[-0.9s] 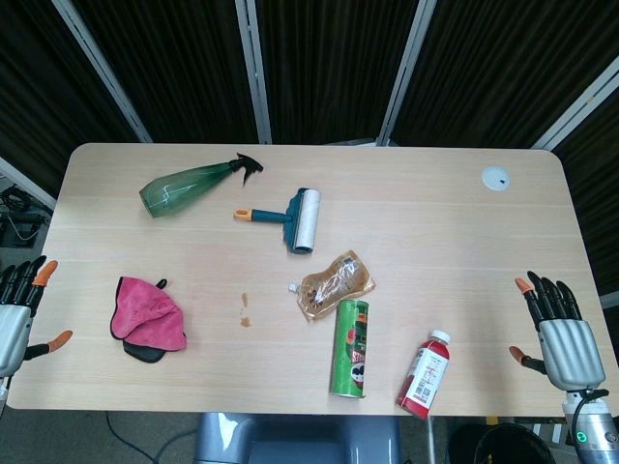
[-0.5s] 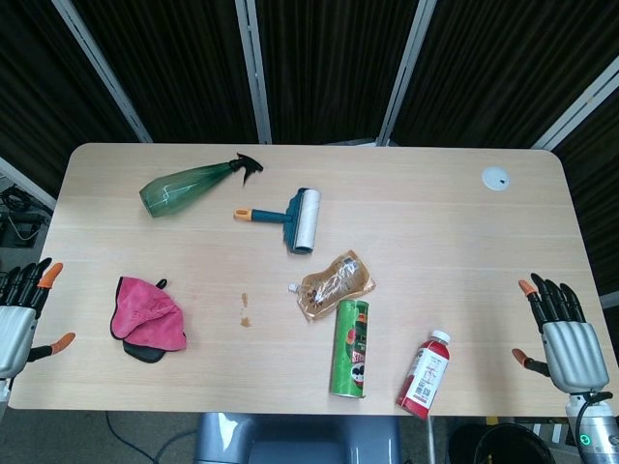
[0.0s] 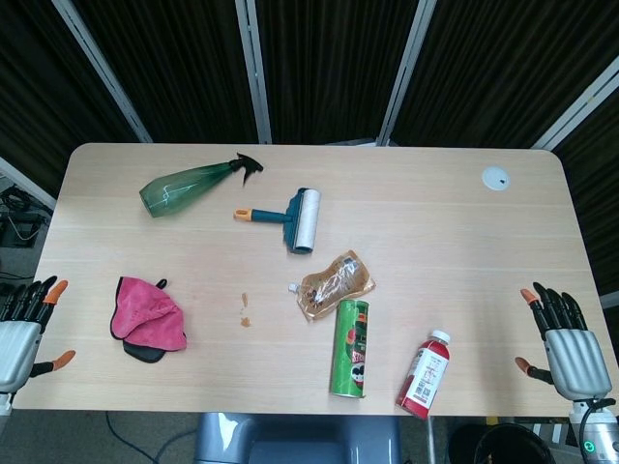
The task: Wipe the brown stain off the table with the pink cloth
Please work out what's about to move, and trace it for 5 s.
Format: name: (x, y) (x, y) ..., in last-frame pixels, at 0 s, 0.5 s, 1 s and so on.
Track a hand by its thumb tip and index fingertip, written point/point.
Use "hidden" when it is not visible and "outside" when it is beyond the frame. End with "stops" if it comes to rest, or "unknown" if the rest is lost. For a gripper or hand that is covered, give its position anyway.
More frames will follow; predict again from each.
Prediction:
pink cloth: (147, 319) (147, 319) (147, 319) (148, 319) (161, 321) (203, 292) (254, 312) (260, 320) (230, 299) (185, 278) (173, 280)
left robot hand: (73, 352)/(66, 281) (86, 349)/(94, 282) (118, 338)/(124, 291) (133, 334)/(138, 297) (146, 331)/(153, 308) (183, 304)/(191, 280) (235, 326)/(246, 300) (244, 332)/(254, 306) (214, 309)/(221, 285) (167, 292)/(171, 264) (155, 285)/(159, 241)

